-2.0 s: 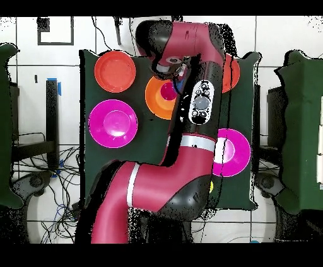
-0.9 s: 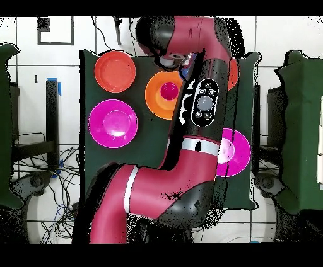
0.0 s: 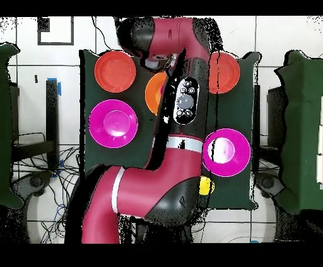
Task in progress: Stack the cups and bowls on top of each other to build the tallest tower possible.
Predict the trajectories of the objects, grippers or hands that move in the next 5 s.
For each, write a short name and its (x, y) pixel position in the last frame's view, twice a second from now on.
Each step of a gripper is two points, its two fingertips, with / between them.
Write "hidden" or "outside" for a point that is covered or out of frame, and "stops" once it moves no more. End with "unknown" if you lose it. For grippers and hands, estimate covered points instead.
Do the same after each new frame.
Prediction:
gripper: (170, 67)/(170, 67) (165, 77)/(165, 77) (166, 85)/(166, 85) (165, 85)/(165, 85) (161, 83)/(161, 83) (160, 81)/(160, 81) (159, 82)/(159, 82) (158, 81)/(158, 81) (161, 83)/(161, 83) stops

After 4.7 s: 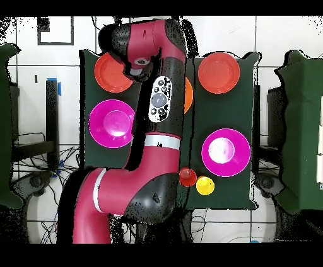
gripper: (161, 82)/(161, 82) (162, 82)/(162, 82) (164, 83)/(164, 83) (163, 89)/(163, 89) (160, 92)/(160, 92) stops

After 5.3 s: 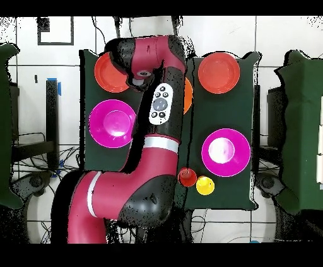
gripper: (160, 90)/(160, 90) (161, 92)/(161, 92) (160, 92)/(160, 92) (156, 92)/(165, 93) (156, 90)/(165, 91) (155, 86)/(164, 87) (156, 82)/(166, 83) (159, 80)/(169, 81) (158, 81)/(168, 83) (157, 85)/(166, 87) (158, 89)/(164, 89)

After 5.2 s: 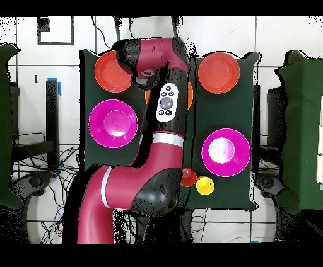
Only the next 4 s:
gripper: (161, 89)/(162, 90) (163, 90)/(163, 90) (163, 91)/(163, 91) (163, 92)/(163, 92) (159, 91)/(168, 92) (159, 91)/(168, 92) (159, 90)/(168, 92) (159, 86)/(168, 87) (161, 82)/(171, 83)

